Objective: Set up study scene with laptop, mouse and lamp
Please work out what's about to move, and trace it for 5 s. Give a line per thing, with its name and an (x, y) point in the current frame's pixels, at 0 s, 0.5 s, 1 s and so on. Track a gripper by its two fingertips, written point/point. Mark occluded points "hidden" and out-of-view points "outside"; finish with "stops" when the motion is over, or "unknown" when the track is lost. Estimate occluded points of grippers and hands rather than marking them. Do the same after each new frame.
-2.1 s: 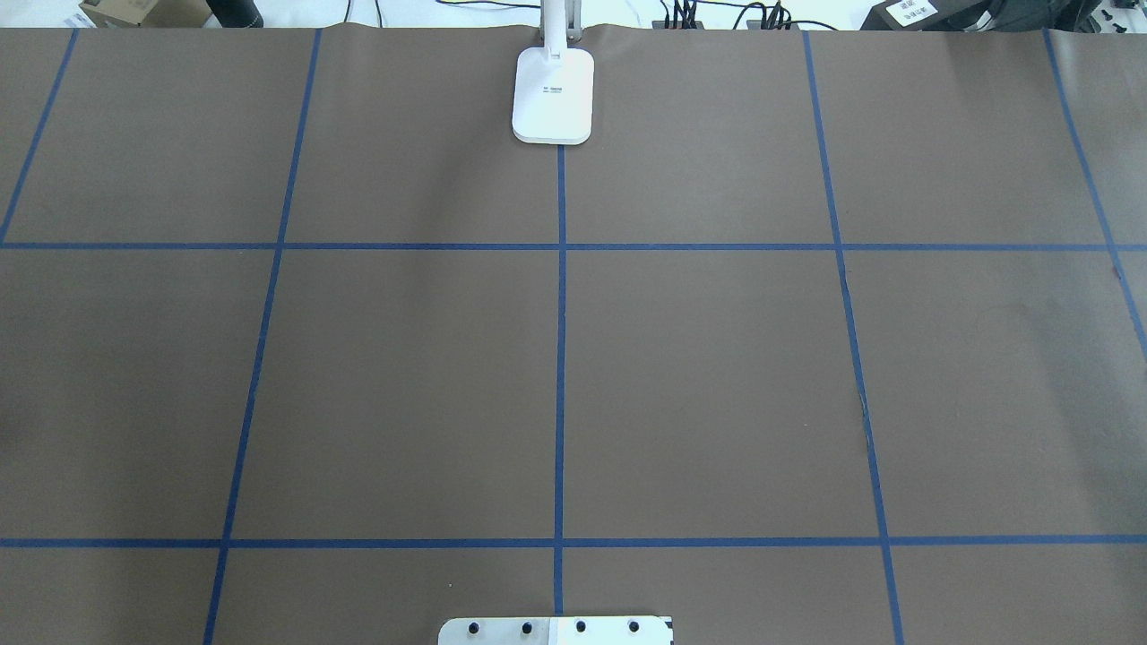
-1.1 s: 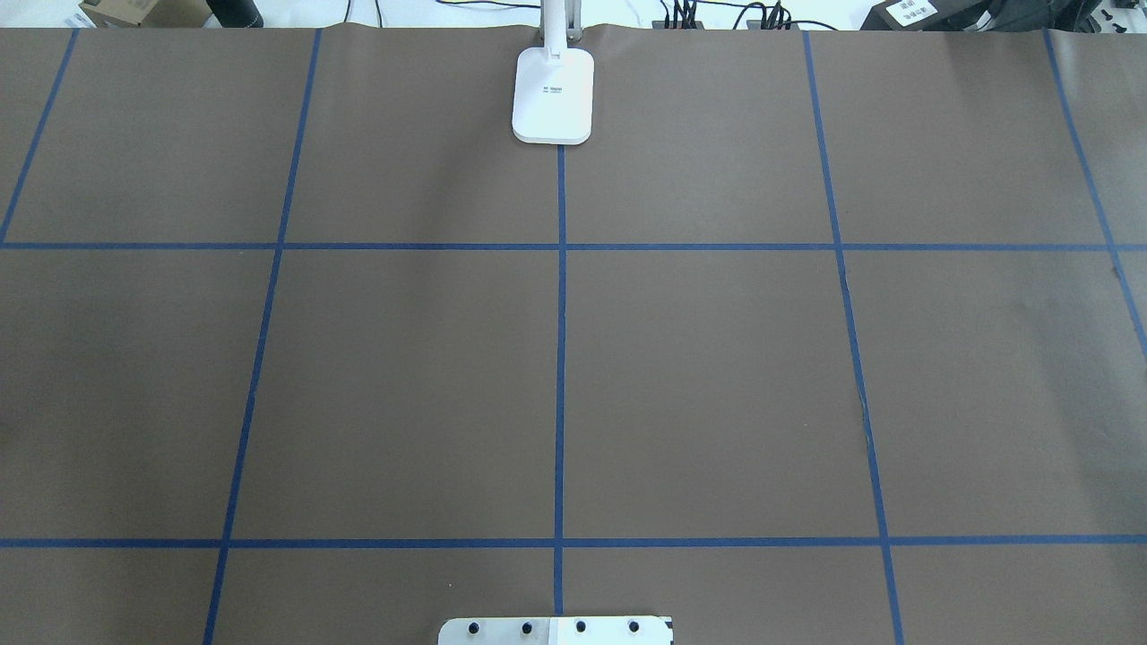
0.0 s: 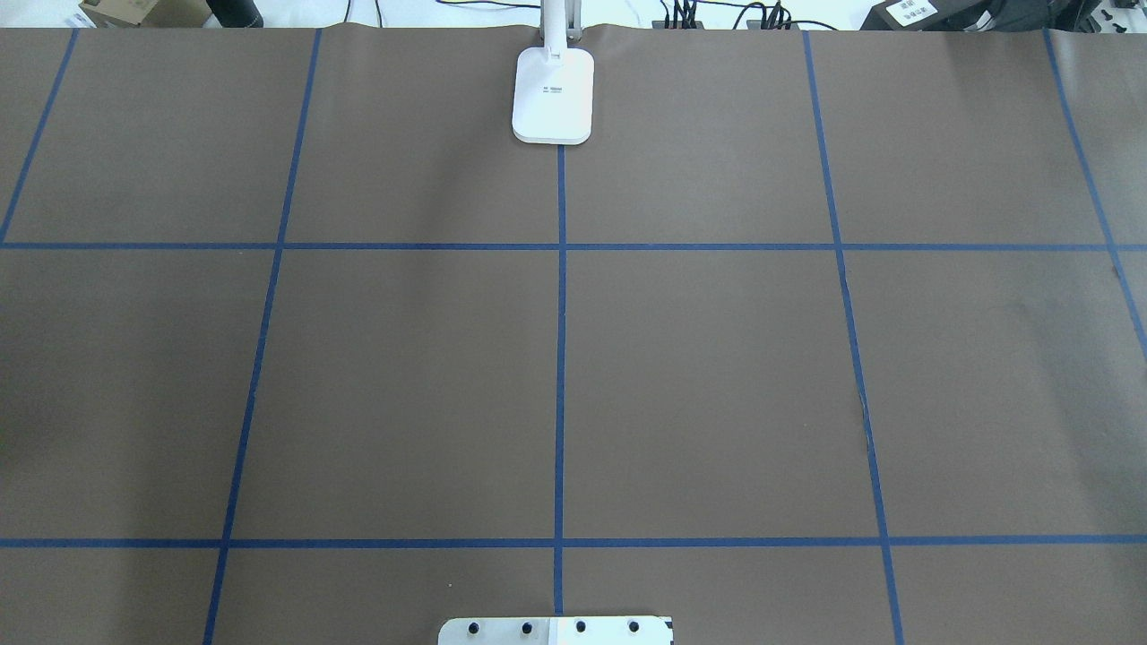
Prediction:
grey open laptop: hidden hidden hidden hidden hidden (18, 372) (84, 300) (203, 286) (267, 295) (330, 280) (369, 287)
robot's left gripper: outside outside outside outside outside outside outside (105, 165)/(109, 161) (183, 184)/(185, 179) (248, 177)/(249, 173) (297, 186)/(298, 182)

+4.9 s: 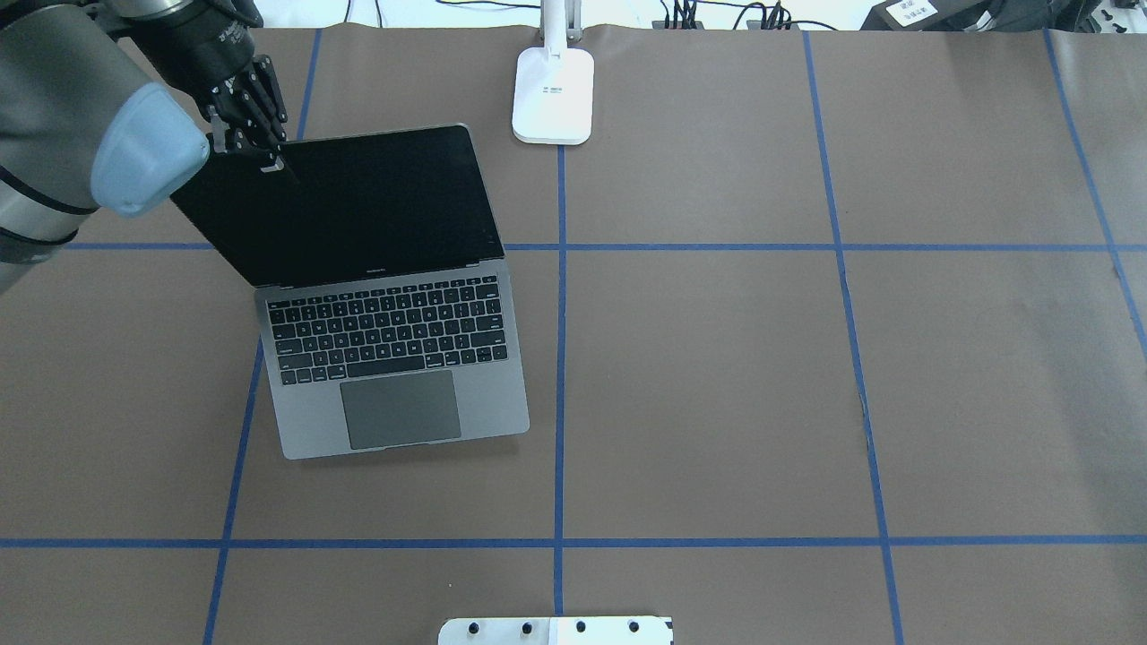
grey open laptop: (367, 285) (384, 303) (402, 300) (418, 292) (433, 282) (447, 271) (455, 274) stops
robot's left gripper: (293, 183)/(294, 179) (314, 201)/(315, 197) (342, 200)/(343, 196) (358, 189)/(359, 186) (386, 178)/(386, 175) (402, 169)/(402, 165) (412, 169)/(412, 166) (419, 182)/(420, 178) (417, 189)/(421, 172) (408, 200)/(420, 145) (377, 165)/(389, 104)

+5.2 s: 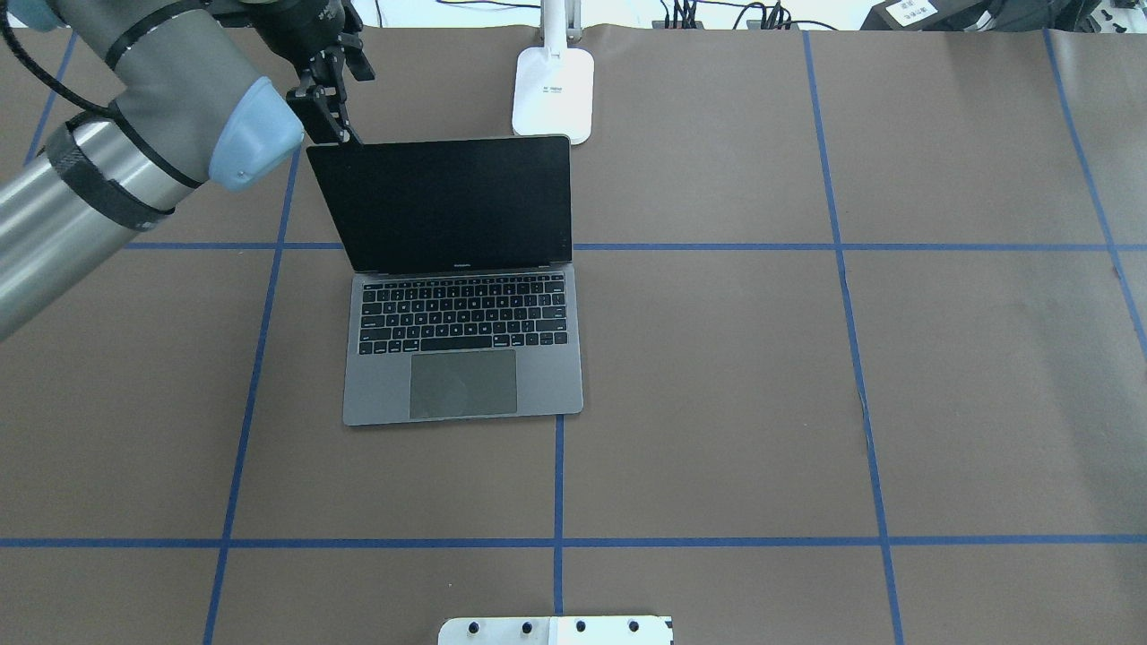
robot's left gripper: (351, 147)/(363, 82) (252, 168)/(289, 96) (182, 198)/(247, 141) (149, 207)/(225, 164) (139, 197)/(220, 163) (122, 201)/(206, 185) (121, 198)/(205, 185) (120, 193)/(204, 180) (111, 181)/(197, 170) stops

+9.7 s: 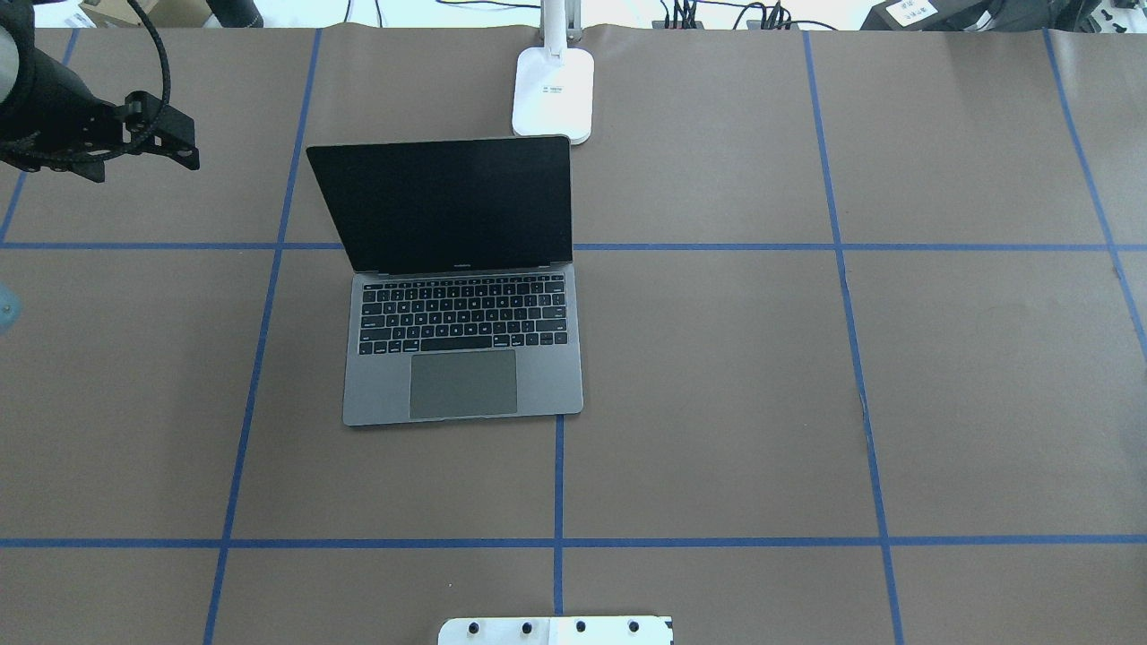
black mouse pad: hidden hidden hidden hidden hidden (1127, 394) (1054, 367) (928, 364) (836, 364) (780, 356) (742, 348)
robot's left gripper: (105, 171)/(193, 161) (105, 172)/(193, 162) (106, 175)/(194, 164) (108, 178)/(195, 168) (98, 189)/(186, 178) (89, 196)/(177, 185) (63, 195)/(152, 183) (52, 188)/(142, 175) (42, 181)/(132, 167) stops
robot's right gripper: outside outside outside outside outside outside (1060, 314)/(1060, 314) (926, 321)/(927, 321) (823, 317)/(823, 317) (770, 309)/(771, 309) (716, 297)/(716, 297)

